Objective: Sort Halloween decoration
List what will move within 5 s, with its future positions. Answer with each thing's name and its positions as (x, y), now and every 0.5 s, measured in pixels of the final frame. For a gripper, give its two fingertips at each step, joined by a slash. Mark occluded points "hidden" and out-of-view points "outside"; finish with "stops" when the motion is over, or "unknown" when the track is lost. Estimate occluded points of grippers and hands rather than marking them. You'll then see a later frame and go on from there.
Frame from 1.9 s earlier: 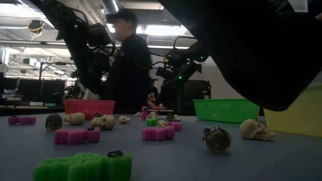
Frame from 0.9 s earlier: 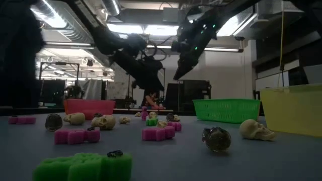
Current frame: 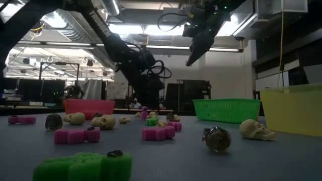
dark translucent skull: hidden hidden hidden hidden hidden hidden hidden hidden (164, 105) (175, 99) (195, 88)
robot's left gripper: (154, 110)/(158, 109) (149, 111)/(154, 110) (145, 110)/(149, 110) (149, 108)/(154, 107) (148, 113)/(152, 112) (149, 113)/(152, 112) (149, 113)/(151, 112) (150, 111)/(151, 111) (160, 106)/(161, 105) (178, 98)/(179, 96) (194, 87)/(194, 84)
robot's right gripper: (189, 65)/(188, 66) (189, 65)/(188, 66) (189, 65)/(188, 66) (189, 65)/(188, 66) (189, 65)/(188, 66) (189, 65)/(188, 66) (189, 65)/(188, 66) (189, 65)/(188, 66) (190, 65)/(189, 66) (200, 57)/(198, 59) (206, 50)/(203, 54)

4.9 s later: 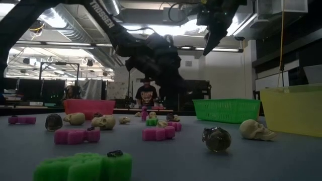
dark translucent skull: (190, 93) (216, 72) (243, 51) (282, 55) (283, 108) hidden hidden hidden hidden hidden hidden
robot's left gripper: (189, 91)/(189, 88) (221, 68)/(223, 66) (241, 43)/(244, 40) (282, 49)/(287, 45) (284, 55)/(295, 47) (272, 67)/(283, 59) (207, 66)/(212, 62) (159, 78)/(162, 77) (143, 91)/(147, 91) (139, 107)/(144, 108) (138, 110)/(143, 110)
robot's right gripper: (206, 51)/(204, 55) (209, 46)/(204, 51) (210, 43)/(204, 48) (200, 41)/(195, 45) (199, 40)/(194, 45) (199, 40)/(195, 45) (200, 46)/(196, 48) (202, 48)/(199, 50) stops

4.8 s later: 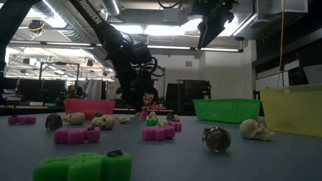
robot's left gripper: (138, 110)/(142, 111) (138, 110)/(142, 111) (136, 117)/(140, 118) (137, 118)/(139, 118) (137, 118)/(138, 118) (138, 113)/(139, 113) (160, 95)/(161, 94) (192, 62)/(193, 61) (206, 67)/(207, 66) (204, 89)/(205, 88) (203, 87)/(204, 86)
robot's right gripper: (202, 48)/(199, 49) (202, 48)/(199, 50) (205, 49)/(201, 51) (215, 39)/(212, 43) (214, 48)/(211, 53) (203, 72)/(202, 73) (204, 78)/(203, 78) stops

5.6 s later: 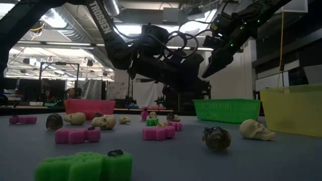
robot's left gripper: (201, 88)/(205, 86) (200, 88)/(205, 86) (200, 81)/(204, 79) (187, 58)/(190, 56) (150, 76)/(152, 75) (142, 100)/(143, 101) (144, 106)/(146, 107) (144, 114)/(146, 115) stops

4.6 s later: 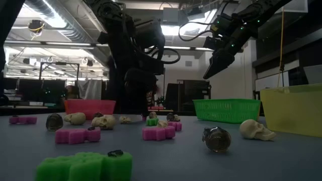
pink foam shape: (144, 114) (144, 114) (144, 114) (148, 104) (175, 75) (199, 62) (218, 71) hidden hidden hidden hidden
robot's left gripper: (145, 114)/(145, 114) (145, 114)/(145, 114) (145, 114)/(145, 114) (148, 105)/(148, 105) (177, 79)/(177, 79) (199, 54)/(200, 53) (222, 70)/(223, 70) (224, 79)/(227, 78) (222, 80)/(229, 77) (229, 83)/(236, 80) (226, 72)/(232, 69)
robot's right gripper: (205, 78)/(204, 79) (205, 79)/(204, 79) (205, 78)/(204, 79) (205, 79)/(204, 79) (206, 65)/(205, 65) (208, 50)/(209, 52) stops

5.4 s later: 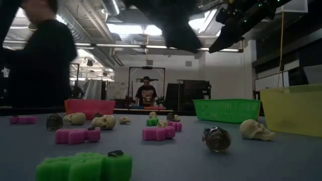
robot's left gripper: (198, 52)/(200, 46) (154, 63)/(153, 59) (159, 73)/(155, 75) (161, 94)/(152, 99) (160, 103)/(151, 108) (159, 110)/(149, 115) (158, 116)/(149, 121) (158, 117)/(149, 122) (155, 118)/(150, 121) stops
robot's right gripper: (209, 50)/(209, 53) (209, 49)/(208, 52) (209, 49)/(208, 52) (209, 49)/(208, 52) (209, 49)/(208, 52) (209, 49)/(208, 52) (209, 49)/(208, 52) (208, 52)/(208, 55) (205, 63)/(205, 66) stops

